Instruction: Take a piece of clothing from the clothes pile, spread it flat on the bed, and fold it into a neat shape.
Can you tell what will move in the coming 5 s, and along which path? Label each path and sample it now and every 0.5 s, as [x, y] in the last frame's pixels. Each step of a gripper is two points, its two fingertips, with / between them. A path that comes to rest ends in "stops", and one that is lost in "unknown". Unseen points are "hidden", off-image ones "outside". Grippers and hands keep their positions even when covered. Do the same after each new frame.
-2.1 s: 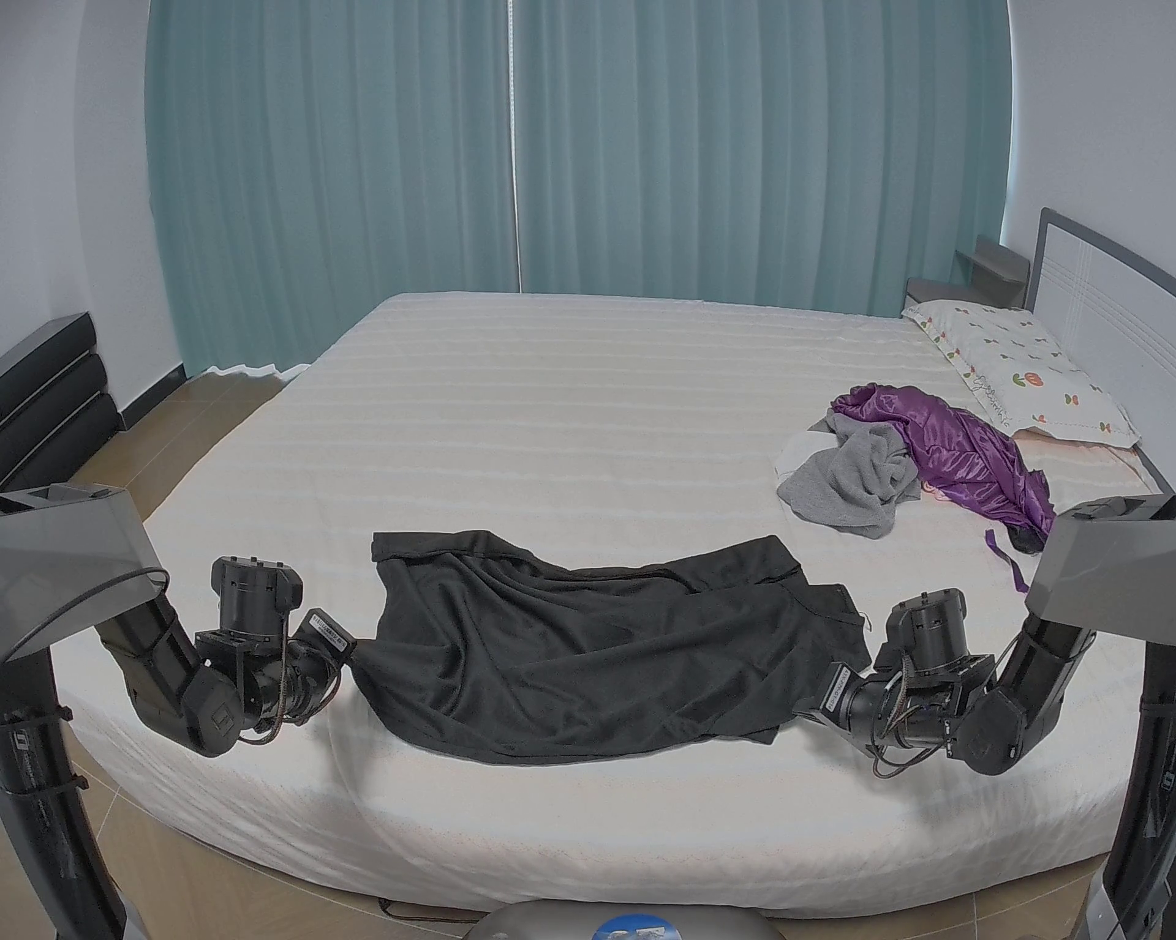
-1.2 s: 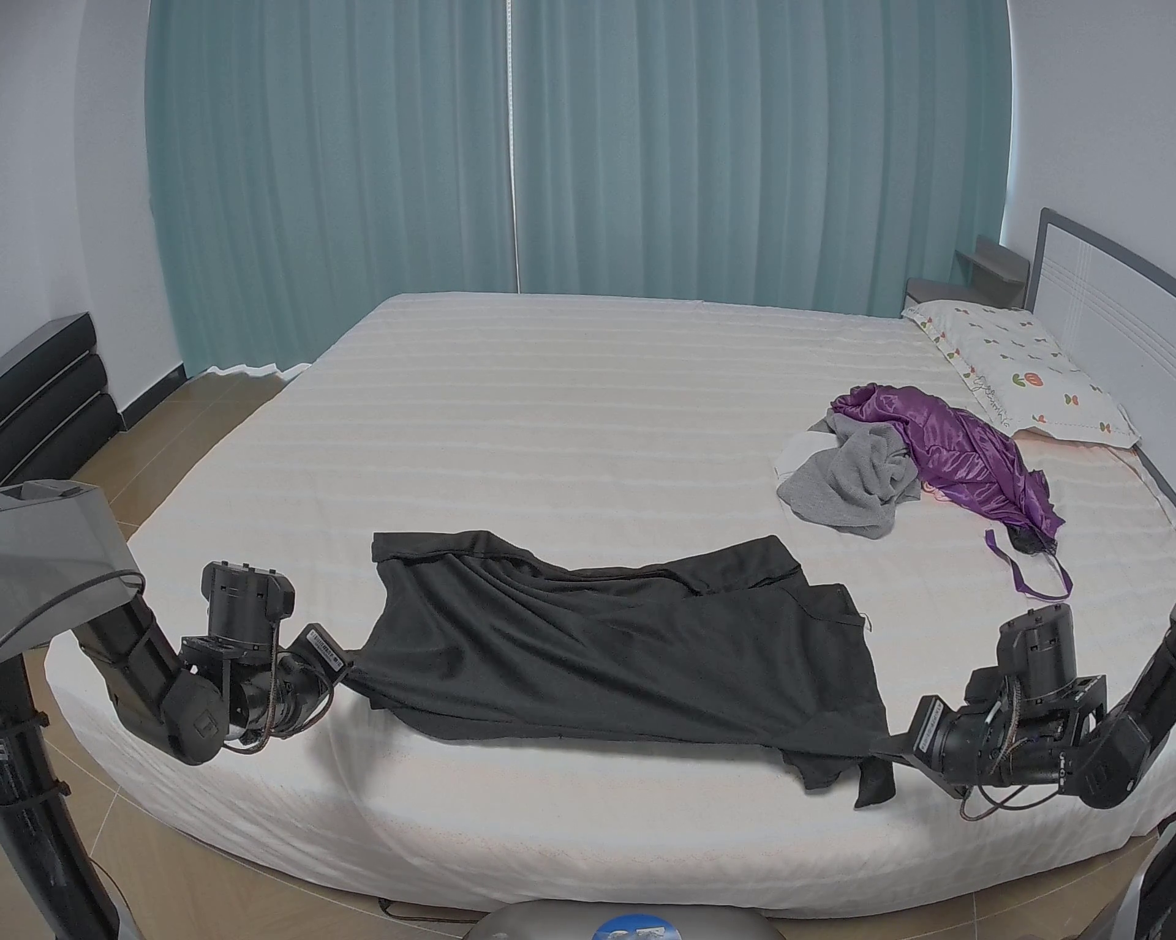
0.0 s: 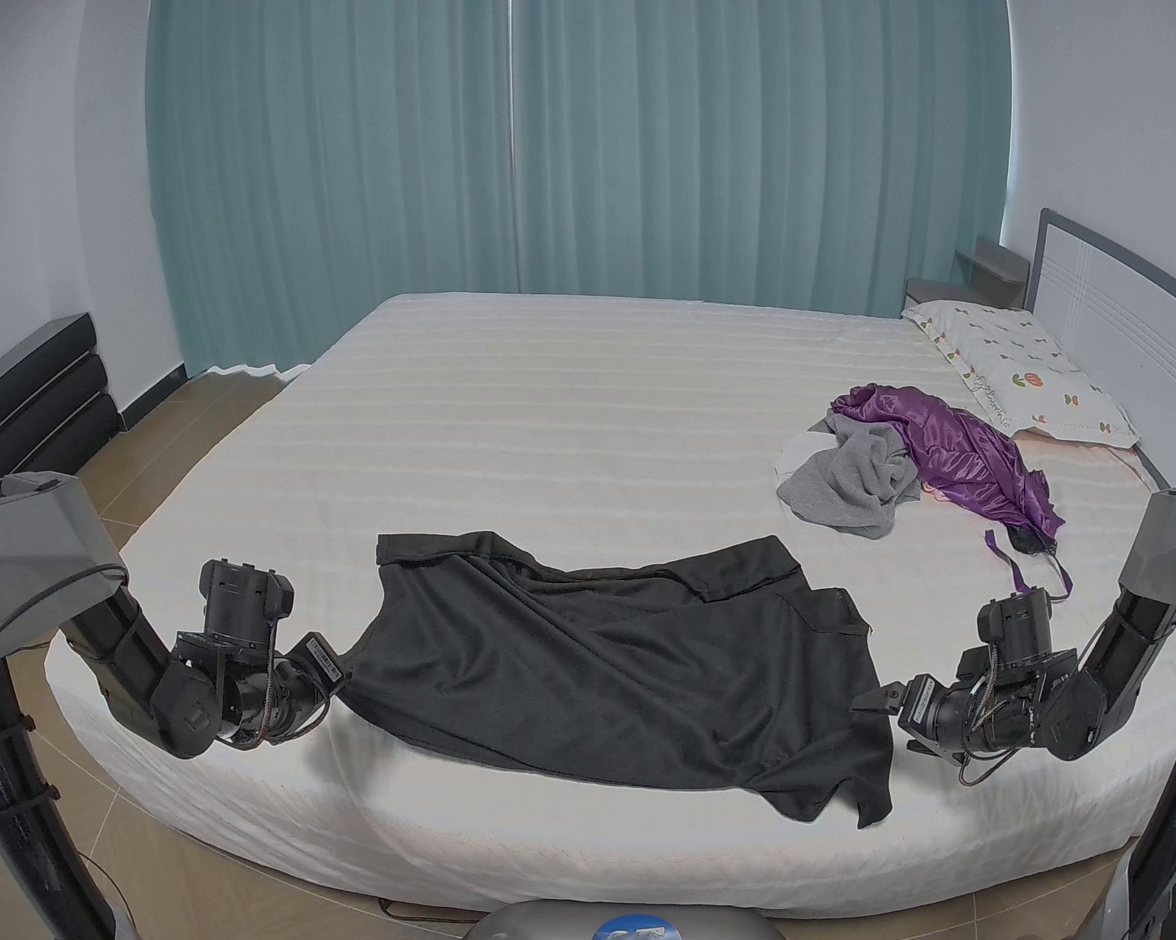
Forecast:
robot's left gripper: [331, 682]/[335, 679] [331, 682]/[334, 679] [333, 684]/[336, 681] [334, 688]/[338, 685] [334, 689]/[338, 685] [334, 689]/[337, 686] [334, 688]/[337, 685] [334, 693]/[338, 690] [322, 698]/[326, 695] [312, 706]/[316, 704] [314, 712]/[318, 710]
robot's right gripper: [855, 708]/[909, 745] [850, 692]/[881, 717] [865, 637]/[868, 640] [846, 622]/[852, 628] [849, 633]/[894, 677] [859, 721]/[907, 759] [851, 726]/[882, 752] [888, 753]/[891, 756] [912, 778]/[915, 780] [923, 797]/[925, 799] [891, 788]/[941, 814]

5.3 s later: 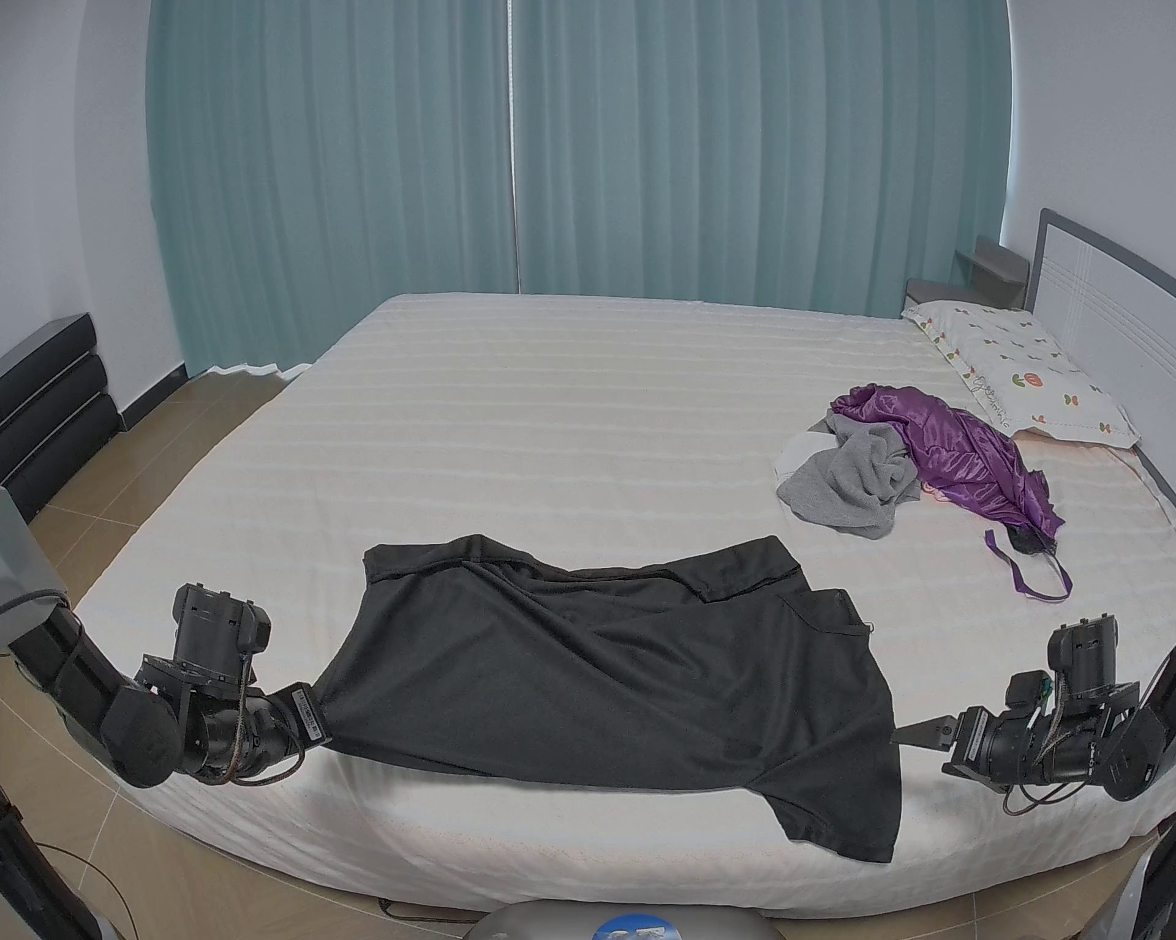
black T-shirt: [623, 677] [622, 685] [621, 692] [621, 698] [621, 703] [620, 705] [615, 695] stops
robot's left gripper: [309, 726]/[313, 724] [285, 735]/[360, 701] [310, 715]/[377, 670] [315, 722]/[382, 678] [320, 637]/[379, 583] [354, 593]/[406, 545] [382, 558]/[385, 555] [362, 483]/[366, 480] [361, 483]/[364, 480] [362, 503]/[365, 500] [364, 514]/[368, 511]
robot's right gripper: [895, 738]/[945, 768] [914, 714]/[959, 749] [913, 717]/[956, 754] [912, 723]/[956, 760] [910, 724]/[954, 761] [906, 723]/[950, 759] [903, 727]/[947, 763] [903, 724]/[946, 760] [898, 694]/[940, 733] [822, 590]/[873, 630] [765, 560]/[820, 596]

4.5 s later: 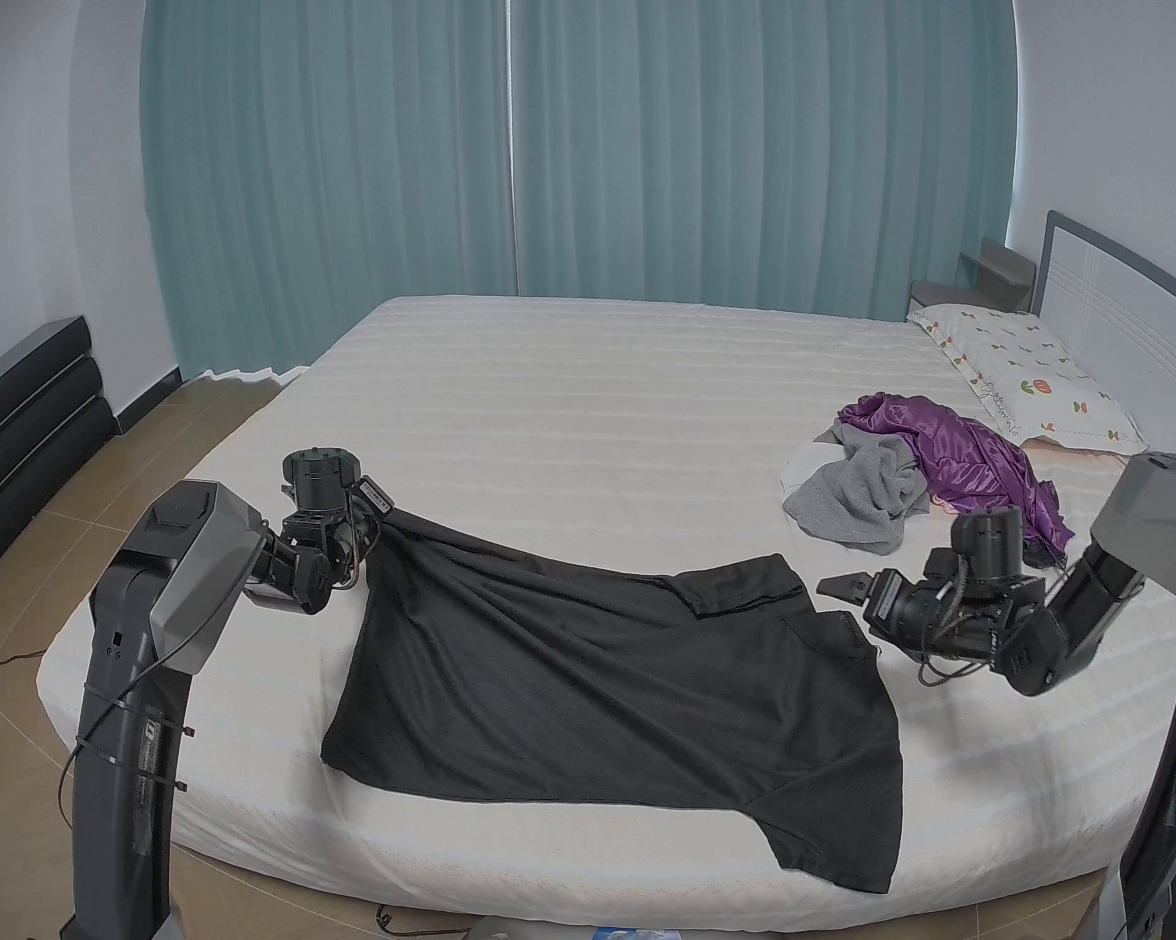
black T-shirt: [610, 687] [612, 688] [612, 688] [613, 682] [620, 660] [624, 657] [627, 670] [627, 670] [627, 666] [631, 643] [630, 638]
robot's left gripper: [362, 503]/[365, 500] [364, 514]/[368, 511] [371, 516]/[375, 512] [369, 517]/[373, 513] [365, 501]/[368, 497] [372, 504]/[376, 500] [353, 545]/[397, 504] [324, 572]/[377, 524] [301, 684]/[356, 631] [312, 738]/[369, 689] [344, 707]/[369, 684]
robot's right gripper: [822, 590]/[873, 630] [765, 560]/[820, 596] [762, 560]/[811, 590] [786, 549]/[789, 552] [824, 470]/[826, 473] [823, 475]/[826, 477] [796, 484]/[843, 522] [815, 523]/[861, 567] [848, 609]/[893, 658] [864, 635]/[903, 688] [861, 644]/[900, 696]

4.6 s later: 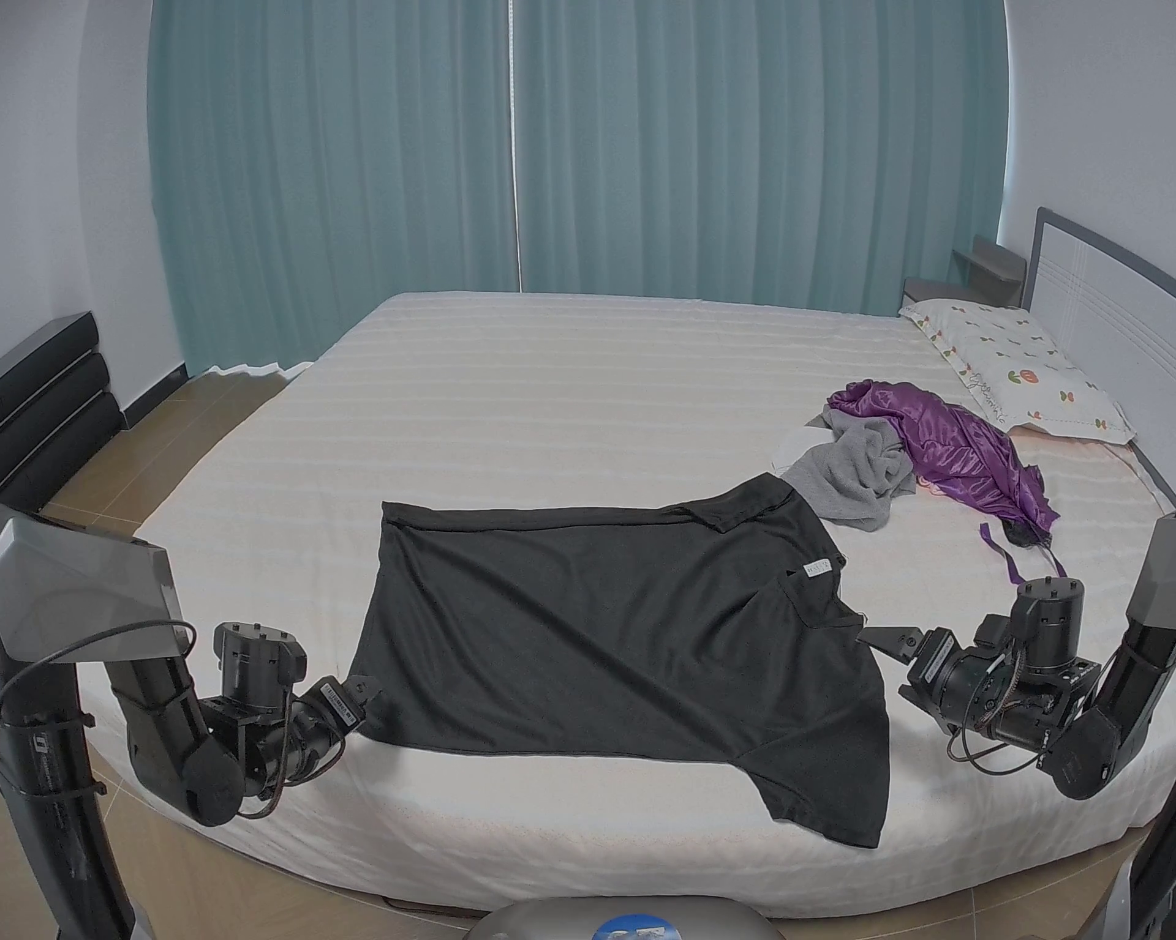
black T-shirt: [632, 637] [629, 638] [627, 638] [625, 639] [625, 639] [627, 643] [627, 655] [627, 664] stops
robot's left gripper: [316, 733]/[373, 684] [346, 705]/[354, 698] [319, 721]/[323, 717] [314, 720]/[318, 717] [315, 721]/[319, 718] [307, 731]/[312, 728] [296, 754]/[301, 752] [295, 765]/[300, 763] [296, 771]/[310, 766] [262, 758]/[332, 729] [262, 723]/[325, 682]
robot's right gripper: [864, 637]/[903, 689] [860, 646]/[900, 698] [858, 708]/[907, 746] [845, 734]/[896, 767] [866, 767]/[869, 769] [892, 776]/[895, 777] [907, 799]/[910, 800] [906, 809]/[910, 810] [879, 807]/[914, 812] [882, 751]/[936, 775] [886, 718]/[936, 749]

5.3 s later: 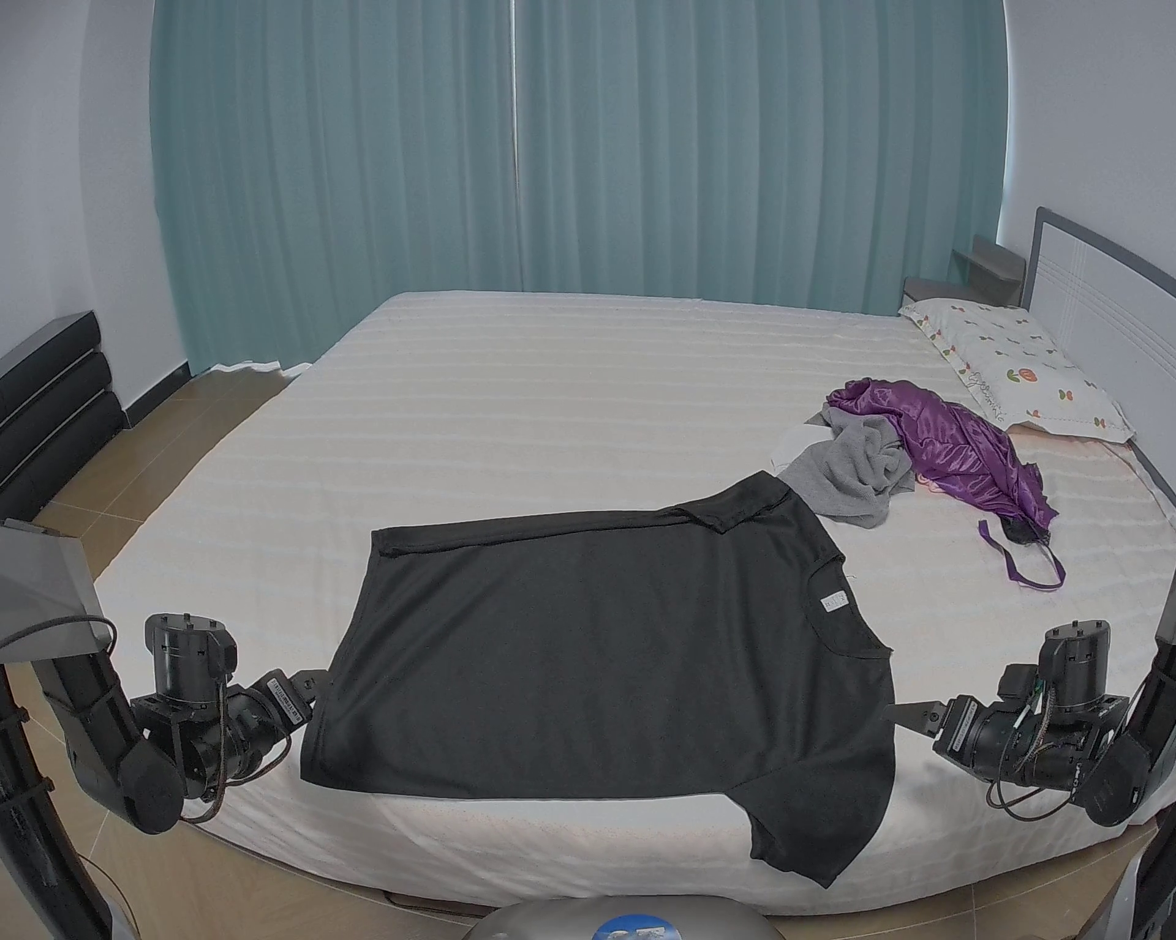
black T-shirt: [627, 665] [650, 672] [650, 712] stops
robot's left gripper: [263, 719]/[323, 675] [269, 714]/[329, 667] [286, 691]/[340, 637] [336, 636]/[390, 583] [395, 601]/[449, 551] [409, 582]/[460, 535] [394, 529]/[434, 476] [380, 540]/[420, 487] [389, 540]/[431, 489] [383, 538]/[433, 496] [407, 521]/[410, 518]
robot's right gripper: [886, 714]/[936, 746] [887, 704]/[935, 738] [886, 705]/[934, 740] [880, 697]/[924, 738] [865, 699]/[907, 744] [864, 699]/[906, 743] [864, 698]/[906, 743] [864, 698]/[906, 742] [862, 700]/[905, 744] [854, 706]/[898, 748] [847, 663]/[891, 708]

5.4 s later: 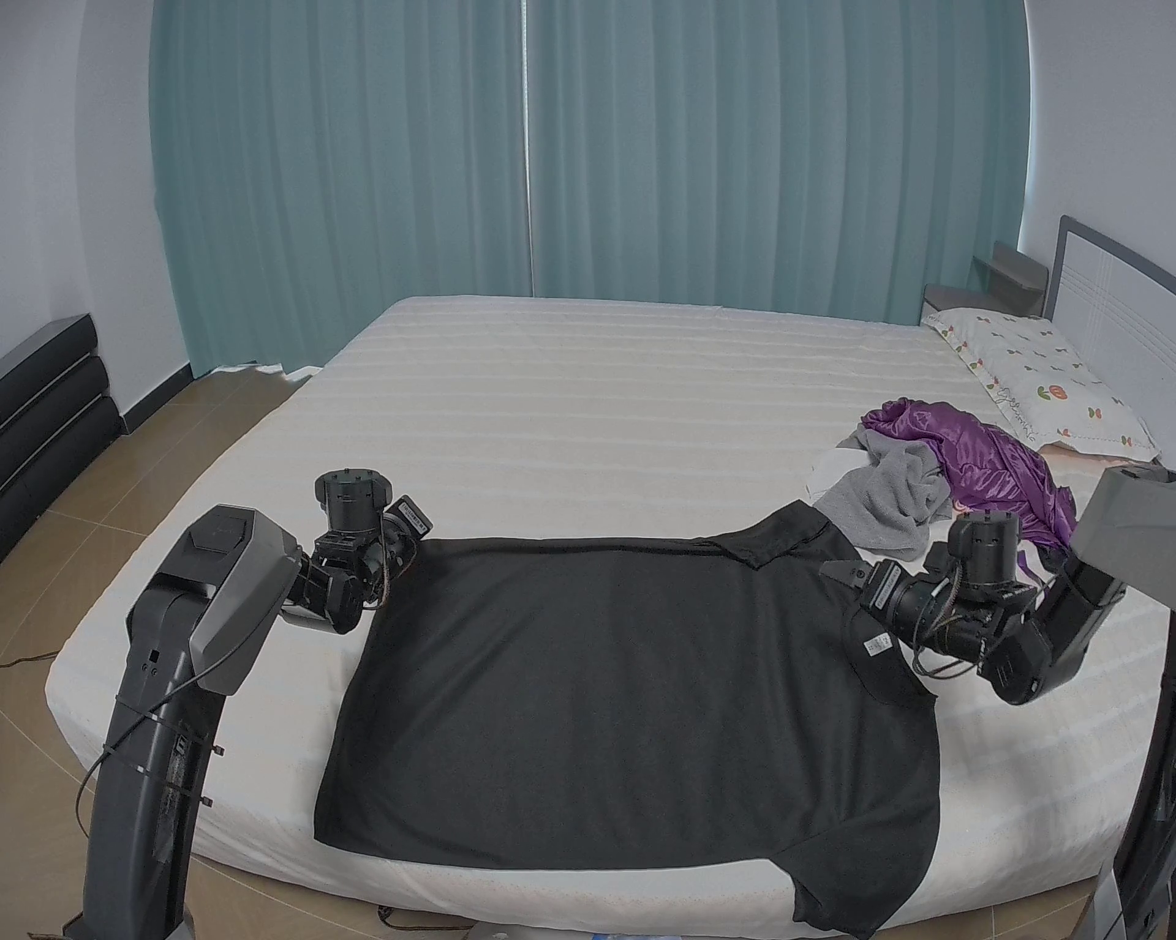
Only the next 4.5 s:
black T-shirt: [645, 709] [645, 709] [645, 709] [645, 708] [644, 706] [643, 704] [643, 696] [644, 687] [645, 670] [643, 663]
robot's left gripper: [403, 518]/[405, 516] [391, 509]/[394, 507] [377, 517]/[391, 505] [372, 546]/[422, 504] [400, 538]/[420, 521] [395, 517]/[397, 514] [392, 516]/[394, 513] [377, 499]/[379, 497] [373, 494]/[375, 491] [367, 489]/[370, 486]
robot's right gripper: [826, 571]/[875, 612] [803, 525]/[854, 558] [820, 514]/[868, 546] [822, 517]/[869, 549] [826, 511]/[872, 546] [817, 523]/[863, 557] [837, 537]/[839, 539] [860, 495]/[862, 497] [860, 478]/[863, 480] [863, 476]/[865, 478]

